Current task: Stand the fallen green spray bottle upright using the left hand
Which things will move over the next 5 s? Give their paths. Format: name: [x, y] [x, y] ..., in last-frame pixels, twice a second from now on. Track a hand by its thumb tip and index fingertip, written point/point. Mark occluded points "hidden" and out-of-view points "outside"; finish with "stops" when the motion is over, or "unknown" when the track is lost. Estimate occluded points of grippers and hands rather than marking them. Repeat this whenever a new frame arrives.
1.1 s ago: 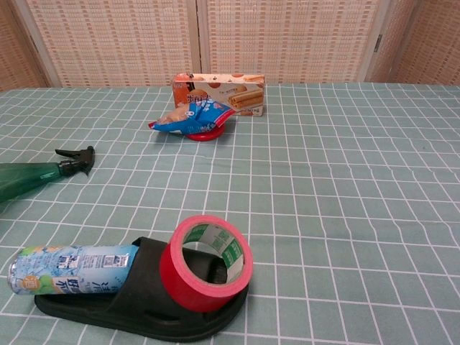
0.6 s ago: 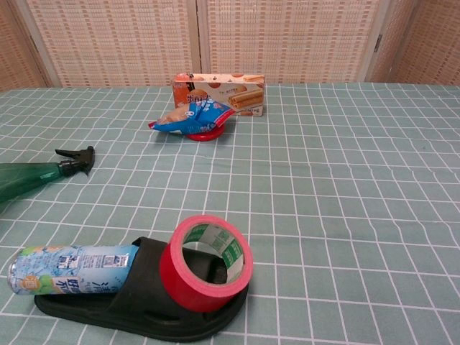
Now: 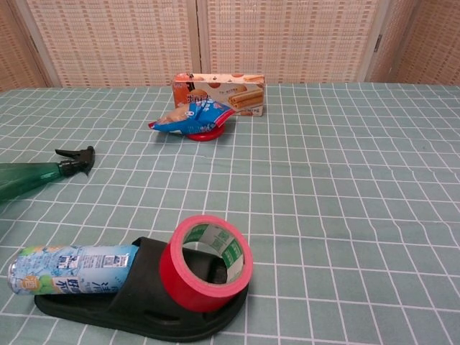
green spray bottle: [18, 180] [18, 180] [18, 180] [18, 180] [18, 180] [17, 177] [16, 162] [26, 86] [57, 65] [63, 92] [67, 93]
left robot hand: outside [31, 156]/[22, 112] [27, 169]/[30, 116] [37, 178]/[42, 113] [40, 183]/[48, 111] [39, 178]/[52, 103] [42, 163]/[54, 96] [45, 51]/[17, 22] [44, 17]/[14, 0] [63, 58]/[37, 24] [70, 59]/[45, 25]

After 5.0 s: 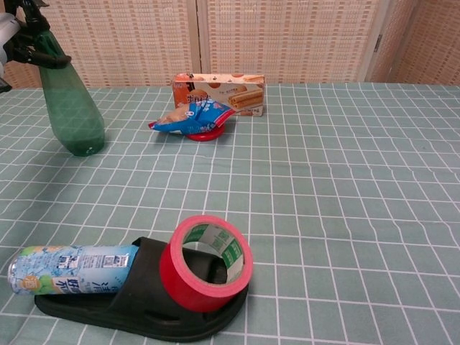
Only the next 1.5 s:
left robot hand: [70, 59]/[45, 25] [71, 65]/[44, 27] [74, 71]/[37, 27] [70, 71]/[30, 30]

